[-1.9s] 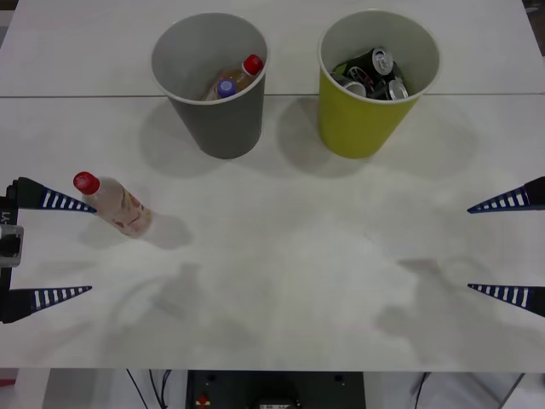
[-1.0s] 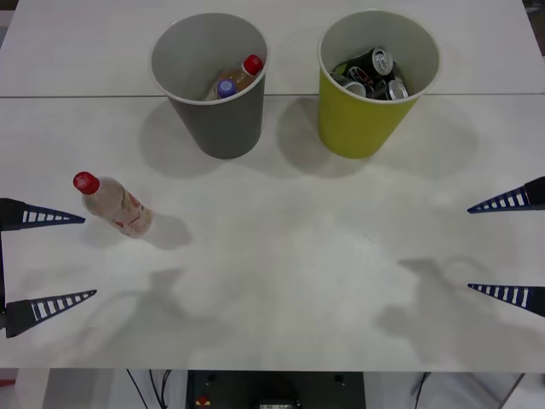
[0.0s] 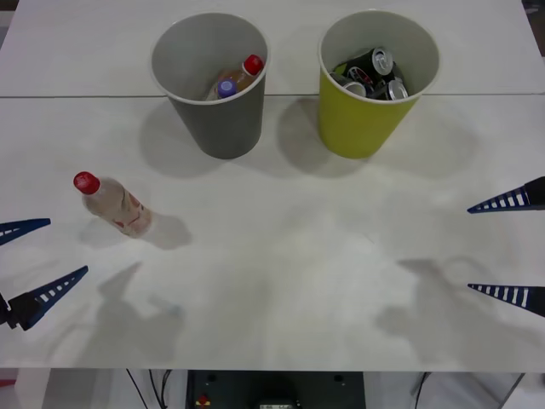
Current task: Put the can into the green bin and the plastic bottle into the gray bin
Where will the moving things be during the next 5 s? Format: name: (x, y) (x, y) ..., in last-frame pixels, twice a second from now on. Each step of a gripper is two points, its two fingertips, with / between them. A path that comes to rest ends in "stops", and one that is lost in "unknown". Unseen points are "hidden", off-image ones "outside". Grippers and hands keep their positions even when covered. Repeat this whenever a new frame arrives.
clear plastic bottle with red cap and pink label: (115, 205) (115, 205) (115, 205) (115, 205) (115, 205) (115, 205) (113, 204) (111, 202) (100, 200) (80, 191) (62, 167)
robot's left gripper: (82, 270)/(47, 226) (93, 264)/(56, 224) (101, 255)/(64, 220) (111, 242)/(75, 209) (125, 228)/(89, 197) (138, 217)/(102, 187) (137, 211)/(113, 191) (128, 203)/(120, 197) (118, 203)/(110, 195) (97, 200)/(89, 192) (80, 182)/(73, 174)

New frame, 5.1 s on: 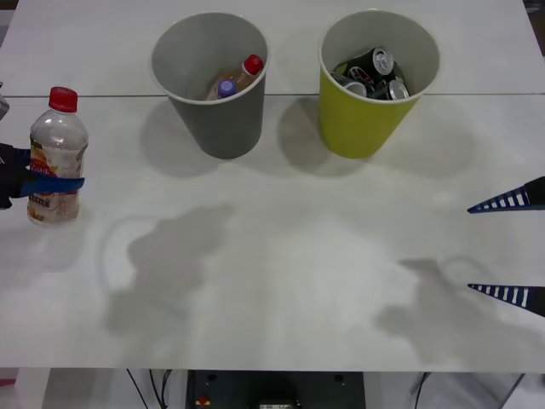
clear plastic bottle with red cap and pink label: (57, 160) (81, 103) (104, 45) (148, 11) (177, 12) (188, 25) (196, 40) (203, 55) stops
robot's left gripper: (74, 176)/(67, 168) (79, 124)/(71, 116) (118, 51)/(110, 43) (166, 10)/(157, 2) (192, 12)/(181, 5) (194, 25)/outside (132, 64)/(99, 35) (86, 126)/(64, 80) (65, 180)/(55, 123) (58, 233)/(55, 170) (47, 274)/(46, 205)

